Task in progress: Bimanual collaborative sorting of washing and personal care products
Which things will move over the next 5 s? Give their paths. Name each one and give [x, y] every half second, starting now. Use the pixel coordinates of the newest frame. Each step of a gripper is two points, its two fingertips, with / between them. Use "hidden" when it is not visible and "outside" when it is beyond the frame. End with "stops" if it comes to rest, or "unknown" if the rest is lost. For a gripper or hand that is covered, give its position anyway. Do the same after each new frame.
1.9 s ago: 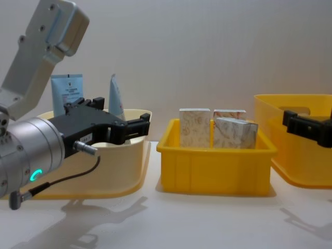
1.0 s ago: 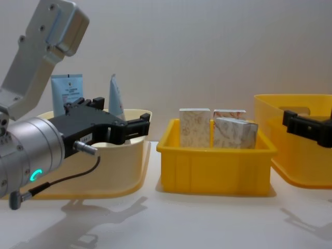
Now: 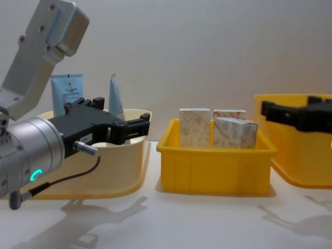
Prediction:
grey floral tissue pack: [234, 148] [234, 148] [234, 148] [234, 148] [234, 148] [233, 148] [232, 148] [230, 147] [233, 130] [240, 88] [248, 46]
right gripper: [264, 108]/[310, 103] [232, 95]/[273, 89] [223, 104]/[253, 98] [217, 113]/[244, 105] [205, 123]/[232, 114] [206, 127]/[230, 117] [209, 129]/[227, 120] [213, 129]/[223, 123] [216, 111]/[227, 105] [225, 66]/[236, 61] [234, 22]/[245, 17]

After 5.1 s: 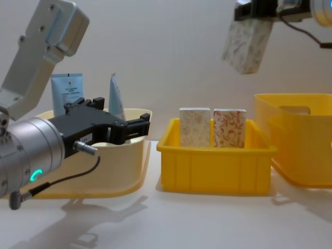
grey floral tissue pack: [249, 37] [276, 58] [302, 78] [329, 99] [329, 127] hidden hidden hidden hidden hidden hidden
left gripper: [100, 103]/[146, 122] [100, 103]/[146, 122] [100, 103]/[146, 122] [100, 103]/[146, 122] [100, 103]/[146, 122] [100, 103]/[146, 122] [100, 103]/[146, 122] [100, 103]/[146, 122] [94, 99]/[140, 118] [74, 77]/[122, 100] [63, 51]/[111, 78]
right gripper: [236, 13]/[247, 8] [265, 34]/[275, 29] [295, 54]/[304, 50] [324, 75]/[331, 71] [316, 99]/[331, 94] [311, 107]/[331, 100] [312, 91]/[331, 84] [321, 58]/[331, 53] [331, 31]/[331, 27] outside outside

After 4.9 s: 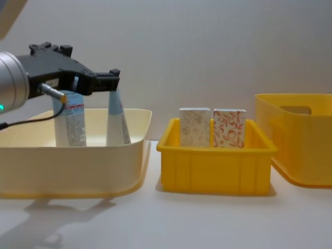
blue and white cleanser tube: [69, 117] [69, 117] [69, 117] [69, 117] [69, 117] [68, 117] [67, 117] [65, 117] [61, 117] [58, 115] [49, 92]
left gripper: [67, 51]/[116, 78] [45, 50]/[91, 78] [34, 64]/[77, 92] [34, 75]/[75, 101] [33, 84]/[74, 107] [37, 92]/[75, 111] [41, 99]/[77, 115] [46, 105]/[76, 117] [53, 109]/[72, 115] [52, 105]/[67, 110] [43, 77]/[57, 82]

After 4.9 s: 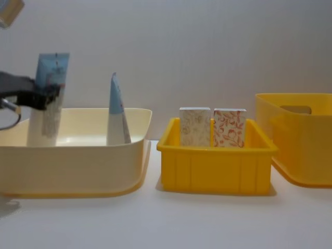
blue and white cleanser tube: [48, 102] [56, 50] [70, 6] [96, 1] hidden hidden hidden [181, 1] [183, 1] [186, 2] [187, 2]
left gripper: [43, 87]/[57, 92] [45, 39]/[59, 41] [47, 0]/[60, 0] outside outside outside outside outside outside outside outside
right gripper: outside outside outside outside outside [321, 0]/[331, 5] [300, 0]/[322, 5] [283, 0]/[314, 5] outside outside [228, 0]/[249, 0]

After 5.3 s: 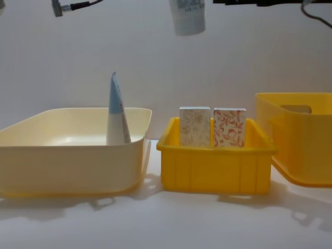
blue and white cleanser tube: [187, 3] [191, 3] [196, 3] [199, 3] [199, 3] [196, 3] [195, 2] [196, 2] [205, 1] [247, 1] [294, 3]
right gripper: [214, 0]/[233, 0] [196, 0]/[213, 2] [180, 7]/[200, 9] [172, 6]/[194, 7] [169, 0]/[193, 2] [172, 0]/[194, 0] [178, 0]/[193, 0] [181, 0]/[194, 0] [182, 0]/[195, 0] outside outside

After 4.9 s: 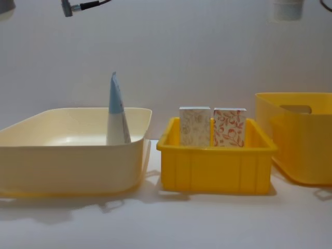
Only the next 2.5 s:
blue and white cleanser tube: [287, 1] [321, 11] hidden hidden hidden hidden

